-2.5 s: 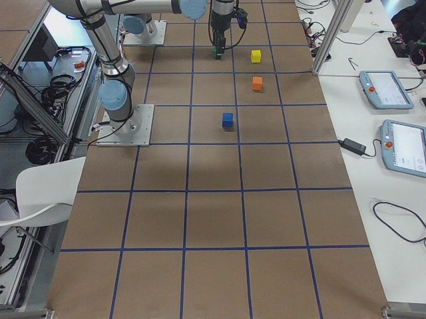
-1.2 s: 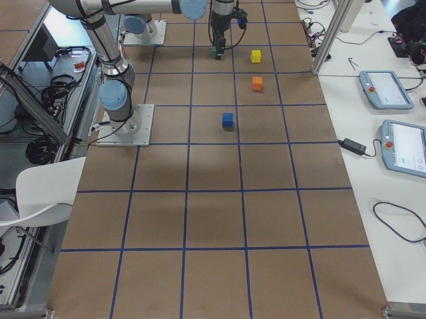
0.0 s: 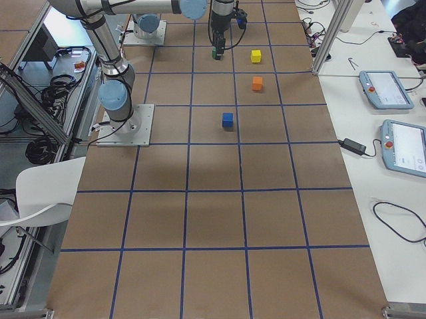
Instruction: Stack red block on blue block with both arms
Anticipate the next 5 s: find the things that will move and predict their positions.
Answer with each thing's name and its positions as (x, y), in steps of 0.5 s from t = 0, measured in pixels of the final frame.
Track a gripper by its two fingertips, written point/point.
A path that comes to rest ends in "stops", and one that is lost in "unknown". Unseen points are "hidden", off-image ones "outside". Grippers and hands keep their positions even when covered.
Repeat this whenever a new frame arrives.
red block: hidden hidden hidden hidden hidden hidden hidden (229, 53) (232, 60) (234, 67) (235, 68)
robot's left gripper: (221, 4)/(223, 11) (221, 12)/(222, 19) (220, 15)/(221, 22) (219, 19)/(220, 23) (221, 18)/(221, 22) (225, 23)/(226, 27) (228, 36)/(229, 41) (229, 52)/(231, 57) (232, 62)/(234, 67) (234, 63)/(235, 68) (234, 62)/(236, 69)

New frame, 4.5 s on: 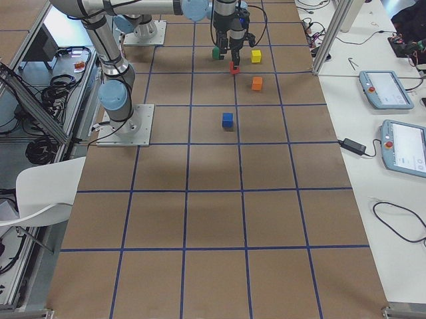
robot's left gripper: (234, 63)/(235, 68) (234, 62)/(236, 69) (241, 37)/(245, 44) (240, 5)/(242, 13) outside outside outside stops
robot's right gripper: (218, 46)/(221, 59) (221, 49)/(223, 62) (229, 51)/(231, 64) (238, 53)/(241, 65) (237, 52)/(239, 63) (235, 53)/(237, 64) (235, 58)/(237, 68) (235, 60)/(237, 71) (235, 61)/(236, 71) (235, 64)/(236, 70) (239, 56)/(241, 63)

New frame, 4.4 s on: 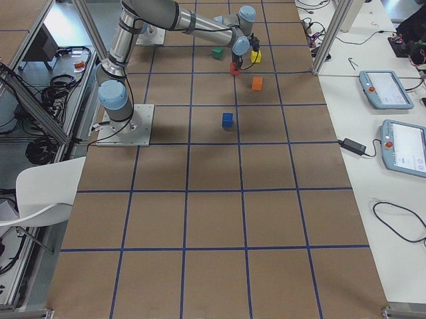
red block: (235, 68) (238, 74) (240, 79) (243, 84) (235, 100) (230, 110) (228, 113) stops
robot's right gripper: (235, 63)/(236, 71) (238, 59)/(239, 65) (246, 56)/(246, 63) (244, 78)/(245, 86) (234, 96)/(235, 104) (231, 104)/(232, 112) (228, 107)/(228, 116) (228, 107)/(228, 115) (228, 107)/(228, 116) (227, 107)/(228, 116) (228, 102)/(228, 116)

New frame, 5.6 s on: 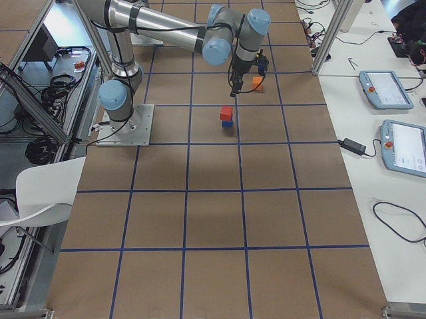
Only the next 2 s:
robot's right gripper: (232, 81)/(232, 95) (228, 50)/(227, 63) (219, 46)/(218, 58) (220, 43)/(220, 55) (225, 42)/(224, 55)

